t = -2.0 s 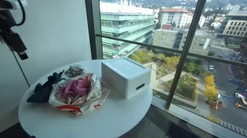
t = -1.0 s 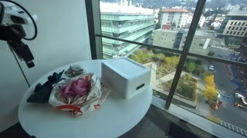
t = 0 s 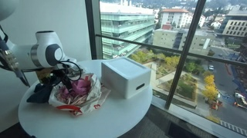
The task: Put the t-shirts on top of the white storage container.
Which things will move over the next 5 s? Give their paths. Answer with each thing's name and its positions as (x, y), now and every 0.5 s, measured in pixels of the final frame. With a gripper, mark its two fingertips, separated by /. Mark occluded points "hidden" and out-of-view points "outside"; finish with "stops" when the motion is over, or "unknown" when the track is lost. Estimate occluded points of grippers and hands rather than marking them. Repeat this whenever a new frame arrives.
magenta t-shirt: (75, 88) (75, 89) (75, 89) (75, 87) (83, 71) (100, 40) (105, 45) (110, 52) (114, 59) (115, 62) (113, 63)
gripper: (71, 92)/(66, 85) (76, 92)/(71, 86) (74, 91)/(72, 88) (72, 88)/(71, 87) (84, 64)/(83, 64) (95, 29)/(95, 29) (103, 41)/(102, 41) (110, 46)/(109, 46) (111, 47)/(111, 47) (112, 52)/(111, 52) (107, 57)/(105, 55)

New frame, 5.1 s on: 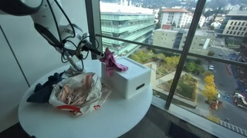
pale peach t-shirt: (73, 96) (73, 96) (73, 96) (73, 96) (73, 96) (73, 96) (73, 96) (73, 97) (72, 98) (78, 80) (85, 60)
white and red plastic bag: (79, 94) (79, 94) (79, 94) (79, 94) (79, 94) (79, 94) (79, 94) (79, 95) (78, 96) (81, 93) (85, 89)
gripper: (104, 56)/(100, 54) (81, 54)/(76, 51) (54, 79)/(50, 73) (57, 92)/(53, 85) (61, 92)/(56, 85) (72, 97)/(68, 90) (75, 100)/(71, 93) (73, 99)/(71, 96) (71, 99)/(70, 97) (78, 83)/(77, 81) (86, 53)/(85, 52)

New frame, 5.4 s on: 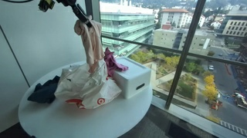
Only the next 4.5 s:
pale peach t-shirt: (91, 44) (103, 44) (115, 43) (126, 42) (131, 47) (129, 58) (127, 63) stops
white and red plastic bag: (88, 86) (88, 89) (89, 91) stops
gripper: (91, 26)/(91, 25) (92, 21)/(92, 20) (112, 22)/(112, 21) (129, 27)/(129, 26) (133, 35)/(132, 33) (130, 49)/(130, 47) (129, 57)/(128, 55) (126, 55)/(127, 50) (104, 50)/(105, 45) (80, 53)/(82, 48)

